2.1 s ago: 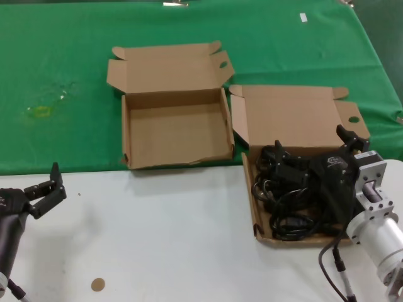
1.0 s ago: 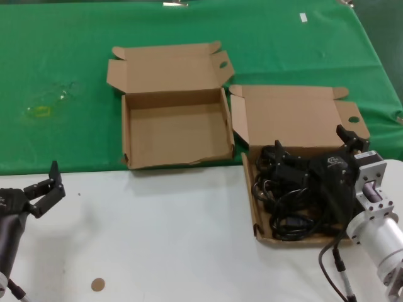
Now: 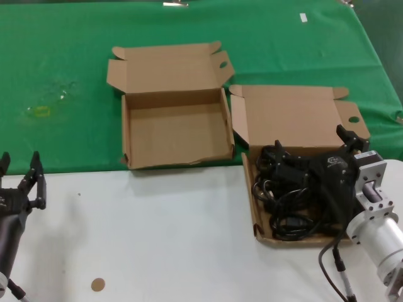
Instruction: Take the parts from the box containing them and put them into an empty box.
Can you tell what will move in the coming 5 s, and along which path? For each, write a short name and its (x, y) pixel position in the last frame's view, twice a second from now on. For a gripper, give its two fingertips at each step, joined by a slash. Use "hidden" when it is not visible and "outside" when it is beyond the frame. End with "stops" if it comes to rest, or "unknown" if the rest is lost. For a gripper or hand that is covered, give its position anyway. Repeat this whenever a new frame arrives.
bundled black power cord: (300, 190) (300, 190) (300, 190) (300, 190) (300, 190) (300, 190) (300, 190) (301, 187) (301, 183) (288, 167) (241, 140)
robot's left gripper: (6, 160)/(40, 157) (19, 157)/(29, 156) stops
robot's right gripper: (280, 145)/(339, 130) (284, 146)/(343, 130) (294, 135)/(351, 108) (298, 163)/(332, 108) (327, 210)/(327, 146) (324, 218)/(314, 158) (316, 208)/(307, 164) (311, 200)/(306, 174) (314, 191)/(311, 180) (300, 170)/(298, 160) (249, 141)/(247, 130)

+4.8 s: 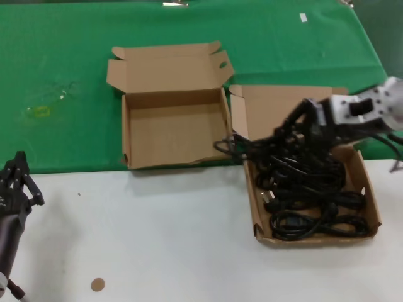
bundled black power cord: (266, 148) (203, 128) (171, 116) (172, 114) (171, 126) stops
robot's left gripper: (22, 156)/(26, 156) (22, 156)/(26, 156) (22, 156)/(26, 156) (22, 156)/(26, 156) (22, 156)/(26, 156) (22, 156)/(26, 156) (20, 156)/(28, 156) (11, 158)/(36, 157) outside/(47, 159) outside/(55, 163) outside/(57, 164)
robot's right gripper: (273, 151)/(271, 140) (212, 130)/(210, 119) (176, 119)/(174, 109) (175, 117)/(173, 107) (176, 116)/(174, 99) (181, 116)/(177, 83) (177, 128)/(178, 76) (173, 135)/(191, 82) (188, 137)/(221, 92) (219, 139)/(265, 105) (263, 142)/(319, 122)

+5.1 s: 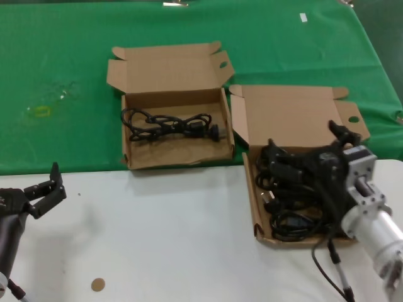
robot's right gripper: (272, 143)/(330, 125) (282, 144)/(342, 129) stops

